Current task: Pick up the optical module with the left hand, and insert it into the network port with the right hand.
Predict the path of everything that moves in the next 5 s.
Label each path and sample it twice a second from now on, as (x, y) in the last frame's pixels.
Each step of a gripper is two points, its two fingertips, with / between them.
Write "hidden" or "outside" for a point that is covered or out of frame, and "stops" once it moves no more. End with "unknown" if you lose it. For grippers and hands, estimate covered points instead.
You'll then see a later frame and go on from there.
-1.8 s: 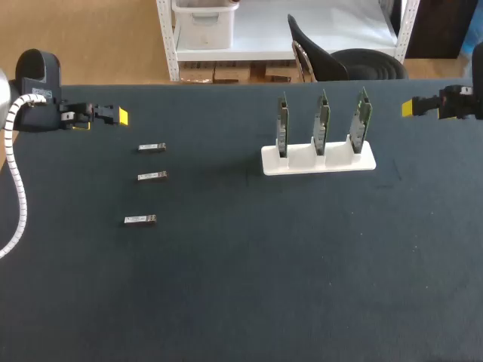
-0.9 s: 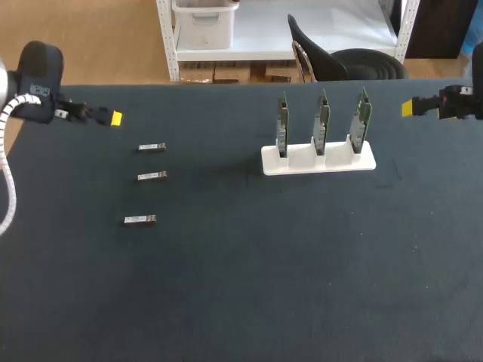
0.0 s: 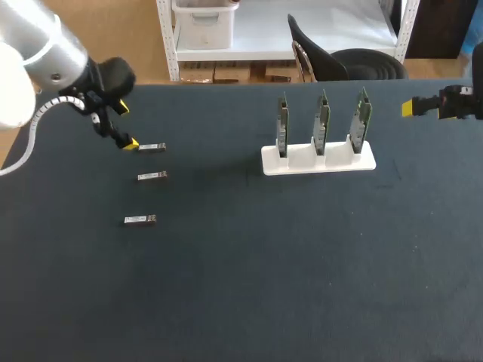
small silver optical module: (152, 147) (152, 147) (152, 147) (152, 147) (152, 147) (153, 148) (159, 122) (161, 63) (183, 29) (217, 33) (248, 45)
robot's left gripper: (124, 113)/(134, 144) (136, 122)/(137, 154) (138, 131)/(140, 160) (141, 134)/(143, 163) (144, 139)/(147, 161) (144, 150)/(144, 154) (152, 132)/(154, 136) (155, 71)/(157, 73) (170, 34)/(173, 36) (227, 42)/(228, 45) (268, 57)/(268, 61)

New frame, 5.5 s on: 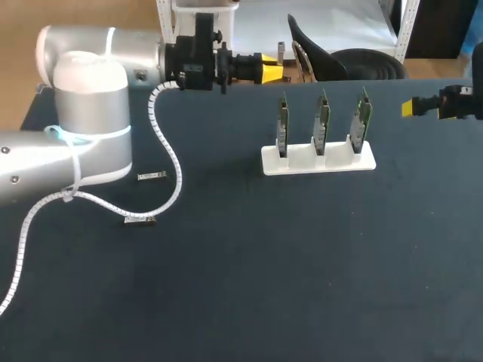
small silver optical module: (280, 58) (288, 69) (290, 74) (288, 76) stops
robot's left gripper: (280, 67)/(281, 70) (288, 77)/(289, 81) (289, 81)/(290, 85) (287, 85)/(288, 88) stops
robot's right gripper: (405, 112)/(439, 115) (405, 112)/(439, 115) (405, 112)/(439, 115) (405, 112)/(439, 115) (405, 110)/(438, 111) (382, 68)/(411, 53) (332, 78)/(351, 52) (312, 81)/(317, 52) (298, 83)/(291, 60) (292, 77)/(283, 56) (290, 82)/(284, 59)

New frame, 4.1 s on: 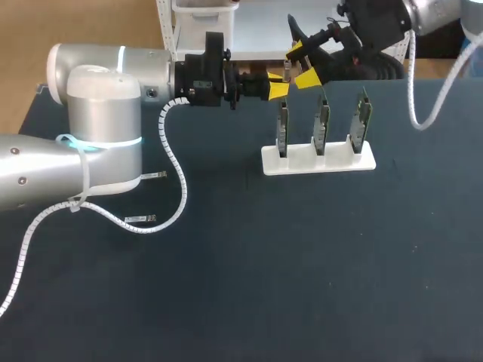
small silver optical module: (287, 77) (287, 77) (287, 77) (287, 77) (287, 77) (287, 77) (288, 79) (291, 82) (294, 83) (294, 83) (290, 86)
robot's left gripper: (285, 84)/(286, 88) (285, 84)/(286, 88) (285, 84)/(286, 88) (285, 84)/(286, 88) (285, 84)/(286, 88) (286, 85)/(287, 89) (275, 87)/(280, 109) (263, 90)/(270, 116) (263, 98)/(269, 122) stops
robot's right gripper: (296, 82)/(287, 59) (291, 79)/(282, 58) (290, 82)/(285, 59) (286, 83)/(282, 57) (285, 79)/(282, 61) (285, 71)/(284, 68) (286, 73)/(285, 69) (290, 76)/(290, 72) (294, 76)/(294, 72) (294, 78)/(293, 74) (288, 79)/(287, 75)

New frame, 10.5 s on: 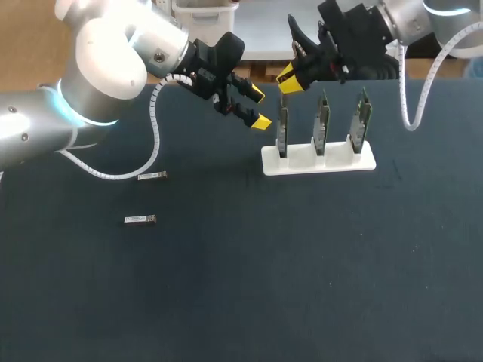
small silver optical module: (284, 93) (285, 93) (285, 94) (285, 94) (285, 94) (285, 97) (284, 107) (284, 111) stops
robot's right gripper: (281, 87)/(280, 83) (282, 85)/(281, 80) (283, 87)/(282, 82) (282, 87)/(281, 82) (282, 87)/(281, 82) (283, 89)/(282, 85) (282, 93)/(280, 75) (286, 94)/(284, 82) (284, 92)/(284, 92) (282, 96)/(282, 95) (282, 97)/(282, 97)

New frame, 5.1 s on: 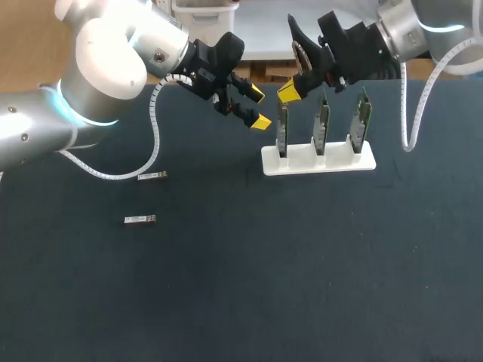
robot's left gripper: (261, 100)/(267, 124) (261, 100)/(267, 124) (261, 100)/(267, 124) (261, 100)/(267, 124) (261, 100)/(267, 124) (259, 97)/(266, 121) (216, 107)/(216, 138) (158, 136)/(158, 170) (138, 155)/(139, 188) (140, 163)/(142, 194) (142, 166)/(144, 195)
robot's right gripper: (281, 96)/(281, 96) (304, 73)/(304, 73) (336, 82)/(336, 82) (341, 87)/(341, 87) (344, 90)/(344, 89) (347, 97)/(340, 82) stops

